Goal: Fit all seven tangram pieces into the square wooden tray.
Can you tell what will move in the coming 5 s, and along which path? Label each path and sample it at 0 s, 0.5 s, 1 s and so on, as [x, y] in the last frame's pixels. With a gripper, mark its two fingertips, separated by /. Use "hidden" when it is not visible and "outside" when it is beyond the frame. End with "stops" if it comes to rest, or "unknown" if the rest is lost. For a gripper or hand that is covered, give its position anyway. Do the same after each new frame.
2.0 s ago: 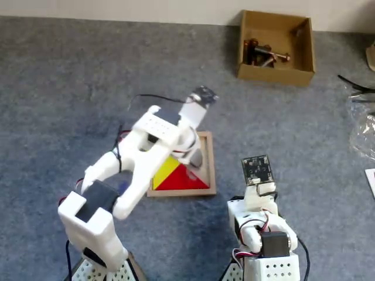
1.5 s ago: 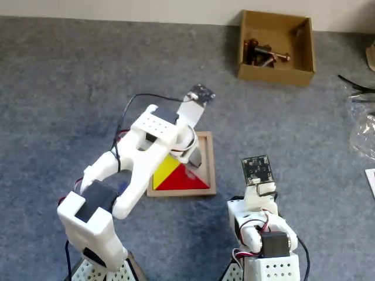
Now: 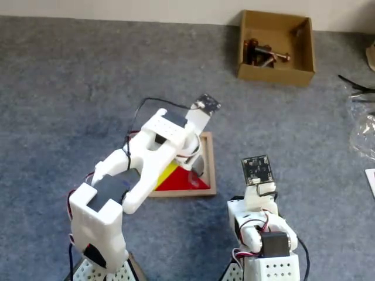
left gripper: [190, 169]/[198, 176] [189, 168]/[196, 174] [188, 166]/[194, 172] [187, 164]/[193, 169] [186, 160]/[192, 165] [184, 157]/[190, 161] [180, 154]/[186, 158] [175, 146]/[181, 150] [180, 153]/[186, 157] [182, 157]/[188, 162] [185, 162]/[190, 166]

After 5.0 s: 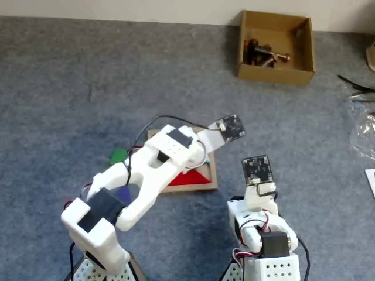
square wooden tray: [182, 160] [182, 160] [182, 160] [182, 160] [182, 160] [182, 160] [182, 160] [173, 154] stops
large red triangle: [183, 176] [183, 176] hidden hidden hidden hidden hidden hidden [172, 169] stops
large yellow triangle: [163, 160] [163, 160] [163, 160] [163, 160] [163, 160] [163, 160] [163, 160] [156, 157] [153, 156] stops
orange parallelogram: hidden [178, 140] [178, 140] [178, 140] [178, 140] [178, 140] [178, 140] [169, 135] [167, 133] hidden hidden
small tan triangle: hidden hidden hidden [142, 164] [142, 164] [142, 164] [142, 164] [134, 162] hidden hidden hidden
left gripper: [185, 162]/[190, 166] [187, 163]/[193, 168] [192, 164]/[197, 169] [196, 164]/[201, 170] [199, 160]/[202, 167] [199, 159]/[202, 166] [195, 160]/[198, 167] [184, 155]/[187, 162] stops

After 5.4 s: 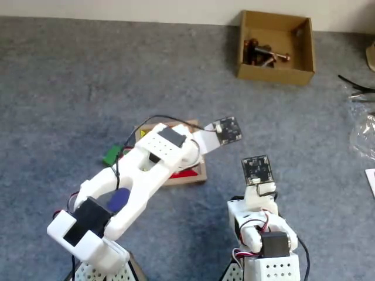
left gripper: [182, 155]/[186, 161] [174, 148]/[179, 153] [173, 149]/[179, 155] [172, 141]/[177, 147] [172, 135]/[177, 140] [178, 133]/[182, 139] [173, 131]/[177, 137] [165, 129]/[170, 136] [176, 137]/[179, 144] [184, 145]/[186, 152] [188, 149]/[190, 156]

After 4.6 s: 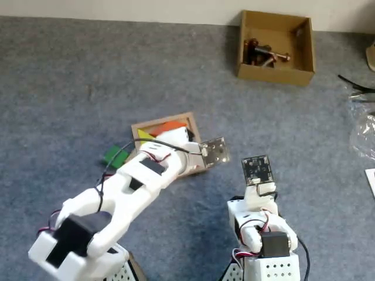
left gripper: [185, 147]/[187, 154] [188, 149]/[190, 156] [188, 149]/[190, 156] [185, 149]/[187, 156] [181, 147]/[184, 154] [178, 145]/[181, 152] [173, 143]/[176, 150] [179, 146]/[182, 153] [182, 143]/[185, 150] [174, 139]/[177, 146] [169, 134]/[173, 141]

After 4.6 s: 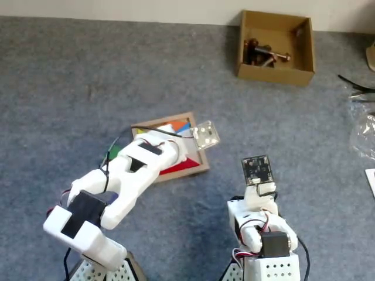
orange parallelogram: [169, 128] hidden hidden [160, 128] [159, 129] hidden hidden hidden hidden hidden [157, 130]
left gripper: [172, 139]/[176, 146] [169, 133]/[172, 140] [173, 133]/[177, 140] [184, 138]/[187, 145] [179, 139]/[182, 146] [165, 133]/[168, 140] [162, 131]/[166, 138] [162, 130]/[166, 137] [168, 136]/[172, 142] [175, 141]/[178, 148] [179, 146]/[182, 153]

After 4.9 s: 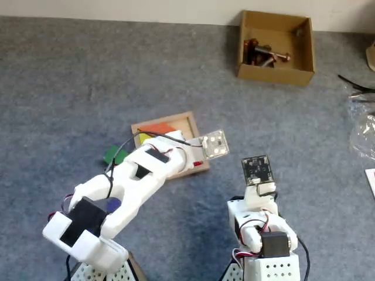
square wooden tray: [171, 148] [171, 148] [171, 148] [169, 149] [168, 152] [165, 159] [162, 163] stops
large red triangle: [174, 163] [174, 163] [173, 163] [172, 165] [169, 168] [163, 175] [160, 179] stops
large yellow triangle: [152, 152] [152, 152] [152, 152] [151, 153] [149, 154] [146, 158] [145, 160] stops
orange parallelogram: [157, 130] [157, 130] [157, 130] [156, 131] [156, 133] [156, 138] [158, 141] hidden [158, 142] stops
left gripper: [180, 145]/[183, 152] [178, 148]/[181, 155] [176, 150]/[179, 157] [174, 151]/[178, 159] [172, 154]/[176, 161] [169, 159]/[173, 166] [169, 164]/[172, 171] [167, 166]/[170, 173] [144, 166]/[150, 172] [124, 175]/[132, 180] [114, 192]/[123, 197]

